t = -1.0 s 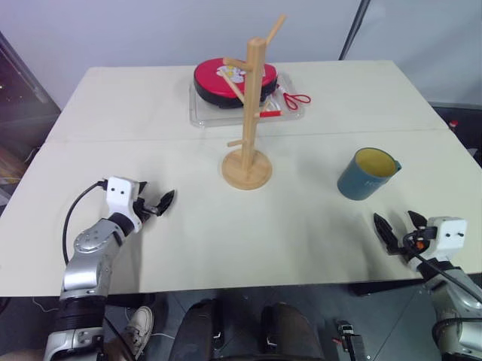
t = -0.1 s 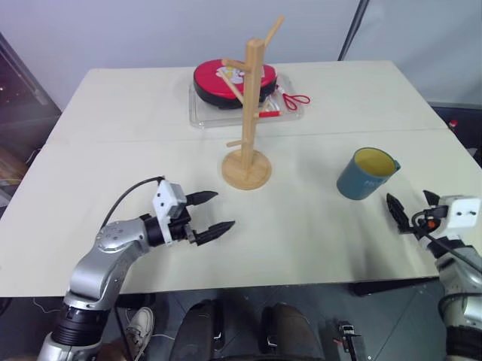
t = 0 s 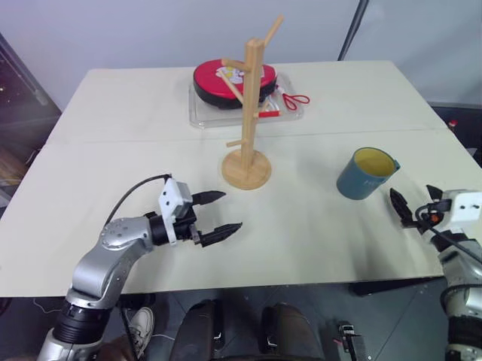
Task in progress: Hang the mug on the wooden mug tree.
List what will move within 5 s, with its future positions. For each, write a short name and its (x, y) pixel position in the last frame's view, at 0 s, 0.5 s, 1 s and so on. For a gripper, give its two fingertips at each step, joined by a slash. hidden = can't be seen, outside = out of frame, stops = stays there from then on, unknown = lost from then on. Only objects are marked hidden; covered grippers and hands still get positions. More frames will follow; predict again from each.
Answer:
blue mug with yellow interior: (367, 174) (367, 174) (367, 174) (359, 171) (344, 173) (317, 179) (291, 180) (283, 161) (274, 142) (262, 138) (253, 142)
left gripper: (226, 193)/(242, 223) (231, 194)/(247, 226) (230, 194)/(246, 226) (229, 193)/(245, 225) (225, 190)/(241, 221) (214, 185)/(230, 215) (203, 177)/(221, 205) (199, 165)/(218, 194) (194, 154)/(215, 183) (194, 148)/(215, 178) (194, 147)/(215, 177)
right gripper: (391, 188)/(426, 185) (390, 174)/(424, 168) (382, 172)/(414, 164) (371, 170)/(399, 159) (357, 168)/(378, 159) (335, 164)/(344, 157) (312, 158)/(315, 152) (302, 138)/(305, 132) (292, 118)/(294, 112) (277, 114)/(280, 109) (266, 118)/(284, 95)

